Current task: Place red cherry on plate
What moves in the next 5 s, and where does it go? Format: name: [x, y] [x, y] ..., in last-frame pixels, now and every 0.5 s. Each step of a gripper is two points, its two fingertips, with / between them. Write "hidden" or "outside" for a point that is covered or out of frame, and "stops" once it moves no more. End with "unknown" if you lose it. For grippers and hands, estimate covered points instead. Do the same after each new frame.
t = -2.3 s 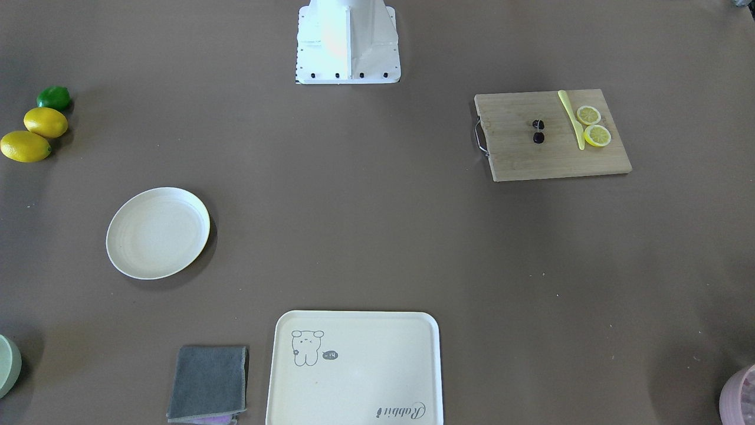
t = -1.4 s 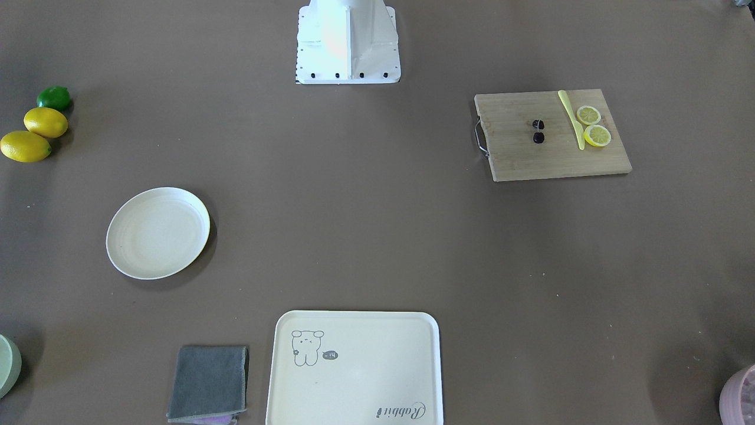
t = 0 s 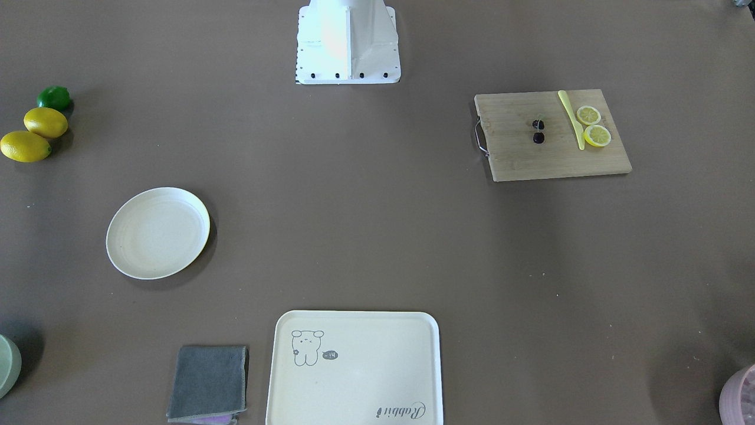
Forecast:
white round plate: [158, 233] [158, 233] [158, 233] [174, 229] [232, 216] [291, 204] [331, 196] [357, 191] [373, 188] stops
robot's left gripper: outside outside outside/[722, 157] outside/[719, 156] outside/[719, 156] outside/[719, 157] outside/[717, 158] outside/[715, 159] [705, 164]/[665, 150] [601, 144]/[565, 135] [564, 132]/[530, 125]
robot's right gripper: outside [67, 198]/[19, 205] [109, 218]/[74, 222] [126, 224]/[110, 225] [139, 226]/[138, 226] [226, 211]/[224, 211] [316, 180]/[314, 180] [336, 177]/[326, 177] [314, 190]/[277, 192] [186, 212]/[139, 218] [78, 207]/[27, 218]

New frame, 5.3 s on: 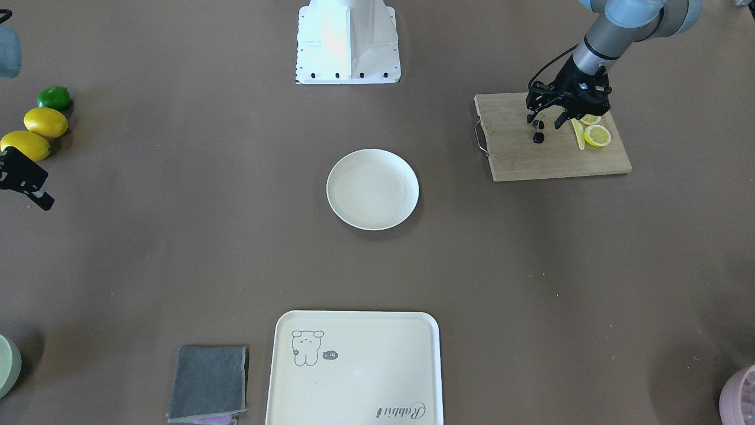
pair of dark red cherries: [538, 131] [533, 129] [506, 134] [463, 148] [408, 169] [386, 178] stops
robot's left gripper: [555, 127]/[530, 121] [536, 120]/[534, 120] [519, 120]/[518, 120] [463, 141]/[462, 140] [398, 164]/[397, 164] [386, 166]/[379, 165] [431, 174]/[393, 173] [552, 174]/[505, 178] [752, 159]/[692, 158] outside outside
robot's right gripper: [49, 207]/outside [25, 205]/outside outside outside outside outside outside outside outside outside outside

